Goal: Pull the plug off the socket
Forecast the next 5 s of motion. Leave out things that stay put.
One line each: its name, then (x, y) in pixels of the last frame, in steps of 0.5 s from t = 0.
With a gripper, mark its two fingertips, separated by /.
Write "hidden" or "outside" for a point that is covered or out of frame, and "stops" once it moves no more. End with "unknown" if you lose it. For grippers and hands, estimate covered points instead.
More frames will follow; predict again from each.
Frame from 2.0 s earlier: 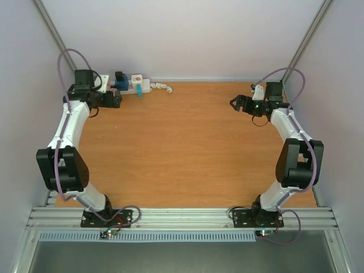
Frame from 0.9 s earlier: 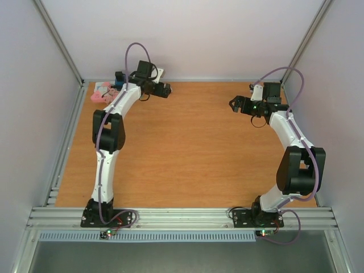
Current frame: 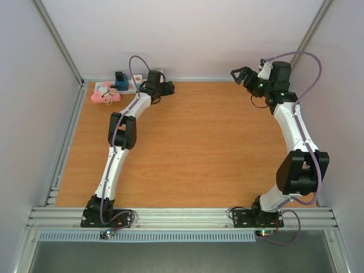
white power strip: (122, 87) (122, 87) (127, 90) (144, 98) (158, 111) (167, 126) (171, 133) (173, 137) stops
light blue plug: (139, 90) (139, 91) (139, 94) (143, 106) (148, 120) (157, 139) (161, 148) (163, 153) hidden (163, 153) (163, 153)
white cube adapter: (137, 81) (137, 81) (140, 85) (150, 97) (157, 113) (168, 133) (173, 142) (175, 147) stops
robot's left gripper: (161, 89)/(174, 87) (169, 90)/(176, 89) (170, 95)/(175, 94) (177, 120)/(182, 120) (178, 147)/(183, 148) (185, 171)/(189, 174) (190, 186)/(194, 190) (183, 174)/(195, 187) (169, 141)/(182, 156) (139, 110)/(155, 116) (126, 107)/(141, 107)
robot's right gripper: (231, 73)/(244, 82) (230, 58)/(235, 73) (228, 53)/(227, 73) (229, 48)/(226, 69) (225, 42)/(222, 64) (225, 36)/(222, 57) (228, 41)/(226, 59) (229, 60)/(236, 69) (229, 71)/(243, 72) (210, 99)/(219, 90) (195, 138)/(195, 123)

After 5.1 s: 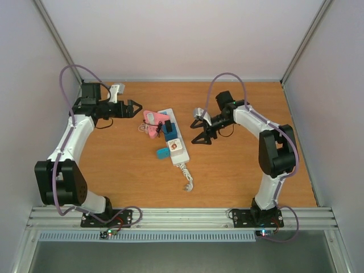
white power strip: (173, 137) (173, 137) (173, 137) (176, 141) (184, 153) (184, 153) (184, 153) (184, 153) (184, 153) (184, 154) (188, 146)
light blue plug: (163, 153) (163, 153) (163, 153) (166, 158) (173, 171) (173, 171) (173, 171) (173, 171) (173, 171) (172, 171) (174, 160)
white cube adapter: (175, 147) (175, 147) (175, 147) (178, 152) (186, 165) (186, 165) (186, 165) (186, 165) (186, 165) (185, 165) (187, 157)
robot's left gripper: (127, 107)/(142, 107) (125, 107)/(141, 107) (116, 107)/(134, 105) (118, 107)/(136, 109) (138, 118)/(151, 129) (140, 119)/(151, 132) (158, 124)/(163, 138) (158, 138)/(161, 152) (158, 146)/(161, 161) (158, 146)/(160, 161) (161, 143)/(163, 158)
robot's right gripper: (192, 142)/(191, 128) (184, 152)/(180, 135) (178, 154)/(174, 140) (181, 157)/(177, 146) (189, 171)/(185, 159) (188, 162)/(185, 145) (189, 148)/(188, 134) (194, 164)/(191, 148) (189, 174)/(184, 157) (186, 171)/(183, 160) (187, 162)/(186, 150)

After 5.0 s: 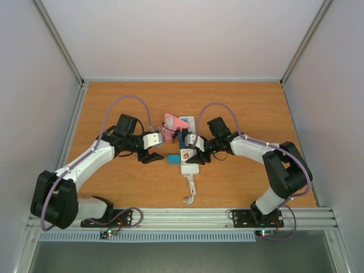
light blue plug: (174, 159) (176, 158) (176, 158) (176, 158) (168, 158) (165, 157) (164, 158) (171, 146) (177, 139) (177, 135) (178, 133)
robot's left gripper: (162, 144)/(164, 158) (170, 149)/(170, 161) (173, 151)/(173, 159) (172, 155)/(172, 158) (163, 154)/(164, 158) (160, 154)/(160, 157) (159, 157)/(159, 160) (166, 141)/(166, 145) (171, 136)/(171, 140) (172, 133)/(173, 137) (172, 132)/(173, 136)
robot's right gripper: (187, 161)/(187, 150) (189, 160)/(189, 148) (189, 160)/(189, 148) (189, 160)/(189, 148) (191, 160)/(191, 148) (194, 163)/(194, 147) (200, 157)/(202, 138) (194, 128)/(199, 108) (189, 129)/(192, 109) (186, 136)/(188, 115) (184, 137)/(187, 116)

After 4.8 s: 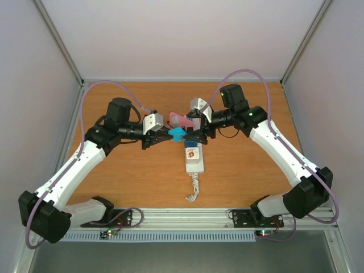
light blue plug: (177, 134) (178, 131) (179, 131) (165, 117) (138, 104) (118, 97) hidden hidden hidden hidden hidden
robot's left gripper: (172, 133)/(173, 137) (173, 130)/(174, 134) (175, 130)/(175, 134) (159, 115)/(160, 119) (132, 103)/(134, 105) (112, 96)/(115, 98) (103, 94)/(105, 96) (100, 94)/(105, 99) (101, 94)/(112, 104) (100, 85)/(117, 98) (125, 101)/(136, 119)
robot's right gripper: (185, 138)/(187, 117) (183, 135)/(186, 115) (182, 136)/(184, 116) (182, 136)/(184, 115) (181, 135)/(184, 115) (180, 132)/(184, 113) (179, 130)/(184, 112) (181, 127)/(187, 110) (184, 126)/(189, 109) (189, 126)/(196, 109) (197, 153)/(200, 137)

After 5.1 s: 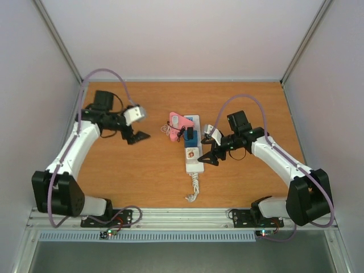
white power strip: (193, 143) (193, 143) (193, 143) (193, 143) (190, 145) (182, 148) (179, 150) (177, 152) stops
white cube adapter: (192, 155) (192, 155) (192, 155) (193, 155) (188, 156) (179, 160) (175, 163) (173, 164) (172, 165) stops
robot's left gripper: (143, 117)/(149, 136) (176, 142)/(178, 160) (189, 144)/(192, 160) (192, 148)/(193, 160) (187, 149)/(188, 161) (178, 153)/(178, 166) (174, 156)/(174, 169) (173, 158)/(173, 170) stops
robot's right gripper: (199, 160)/(202, 143) (203, 164)/(204, 146) (205, 164)/(205, 146) (204, 164)/(204, 146) (199, 163)/(199, 147) (187, 169)/(185, 151) (180, 175)/(180, 157) (177, 177)/(176, 160) (176, 175)/(176, 160) stops

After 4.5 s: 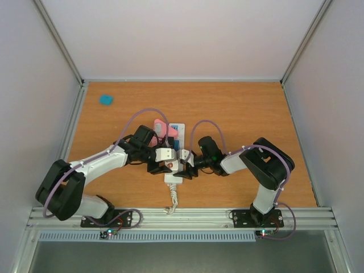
white cube adapter: (171, 165) (170, 165) (169, 165) (160, 163) (149, 142) (134, 112) (131, 104) (132, 103) (131, 101) (127, 101) (126, 101)
robot's left gripper: (172, 158)/(172, 171) (171, 157)/(172, 170) (169, 157)/(169, 171) (159, 157)/(160, 172) (146, 135)/(152, 148) (126, 102)/(137, 110) (117, 96)/(127, 97) (125, 99)/(133, 98) (125, 99)/(132, 97) (121, 101)/(129, 98) (115, 103)/(126, 99)
robot's right gripper: (174, 174)/(174, 160) (173, 175)/(173, 160) (174, 177)/(174, 160) (177, 180)/(176, 162) (178, 179)/(177, 160) (181, 175)/(181, 157) (185, 170)/(187, 152) (186, 167)/(189, 150) (186, 163)/(189, 147) (184, 160)/(188, 145) (184, 160)/(188, 144)

